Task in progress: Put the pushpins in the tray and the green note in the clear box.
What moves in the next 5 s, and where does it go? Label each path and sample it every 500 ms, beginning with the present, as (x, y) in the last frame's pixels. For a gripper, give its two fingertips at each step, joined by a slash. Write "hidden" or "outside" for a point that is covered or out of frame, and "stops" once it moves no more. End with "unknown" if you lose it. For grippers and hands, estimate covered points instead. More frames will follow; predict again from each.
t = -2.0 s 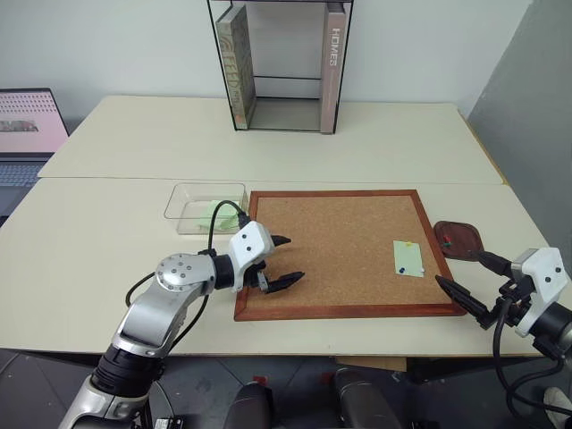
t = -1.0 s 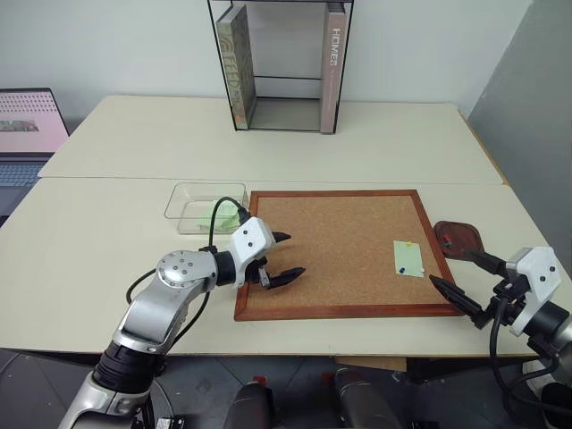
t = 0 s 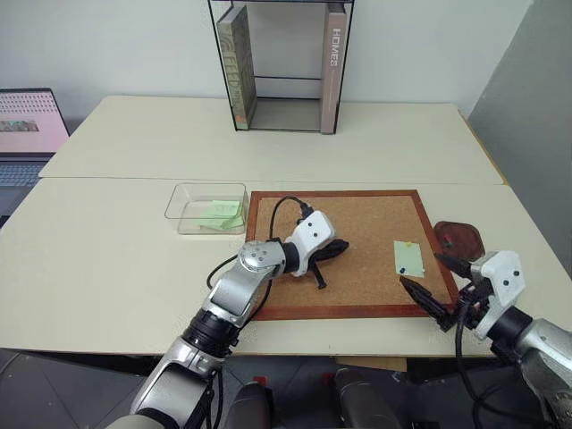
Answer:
yellow pushpin: (408, 244) hidden hidden hidden hidden hidden hidden hidden (471, 238) stops
left gripper: (349, 245)/(348, 242) (358, 256)/(357, 253) stops
right gripper: (399, 277)/(433, 254) (403, 245)/(438, 230) (403, 242)/(425, 235) (401, 241)/(408, 239) (415, 223)/(419, 221) (462, 231)/(467, 228) (458, 236)/(470, 232) (450, 233)/(481, 227) (415, 260)/(443, 251) (414, 268)/(436, 264) (416, 271)/(421, 269)

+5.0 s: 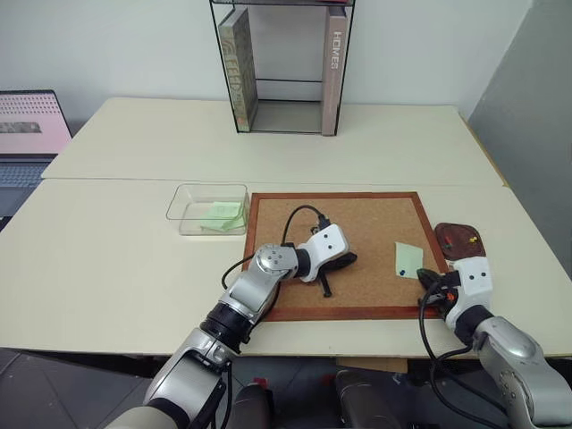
green note: (409, 261) (409, 261) (409, 261) (409, 261) (409, 261) (409, 261) (409, 261) (409, 261) (411, 252) (415, 237) (401, 236)
left gripper: (357, 257)/(357, 256) (357, 257)/(356, 256) (357, 258)/(356, 256) (358, 258)/(357, 256) (358, 258)/(357, 256) (358, 257)/(357, 256) (358, 257)/(357, 256) (358, 257)/(357, 256) (359, 257)/(358, 255) (359, 257)/(358, 255) (368, 249)/(363, 232)
right gripper: (416, 271)/(421, 269) (424, 264)/(428, 262) (434, 254)/(442, 251) (445, 244)/(458, 239) (458, 223)/(484, 218) (419, 256)/(440, 244) (398, 266)/(420, 257) (397, 268)/(405, 264) (401, 256)/(405, 254) (407, 237)/(410, 234) (396, 235)/(399, 233)

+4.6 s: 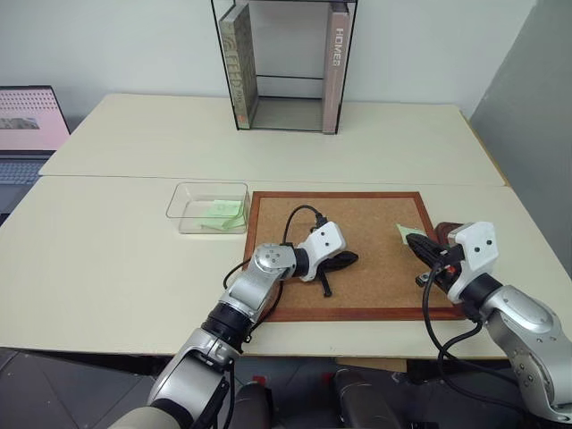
green note: (414, 236) (398, 235) (385, 234) (380, 230) (380, 231) (376, 235) (371, 232) (370, 227) (365, 217) (327, 182) (218, 166)
left gripper: (359, 257)/(358, 255) (370, 247)/(364, 226) (380, 240)/(372, 206) (391, 244)/(386, 215) (381, 233)/(379, 228) (382, 234)/(380, 231) (376, 233)/(374, 231) (374, 227)/(372, 225) (370, 217)/(368, 215) (331, 183)/(329, 181) (221, 167)/(217, 165)
right gripper: (406, 237)/(409, 234) (393, 235)/(396, 232) (382, 232)/(385, 230) (376, 228)/(379, 224) (376, 227)/(379, 224) (385, 221)/(388, 218) (432, 210)/(435, 206) (465, 239)/(472, 235) (453, 228)/(472, 219) (423, 208)/(454, 188) (338, 225)/(353, 193)

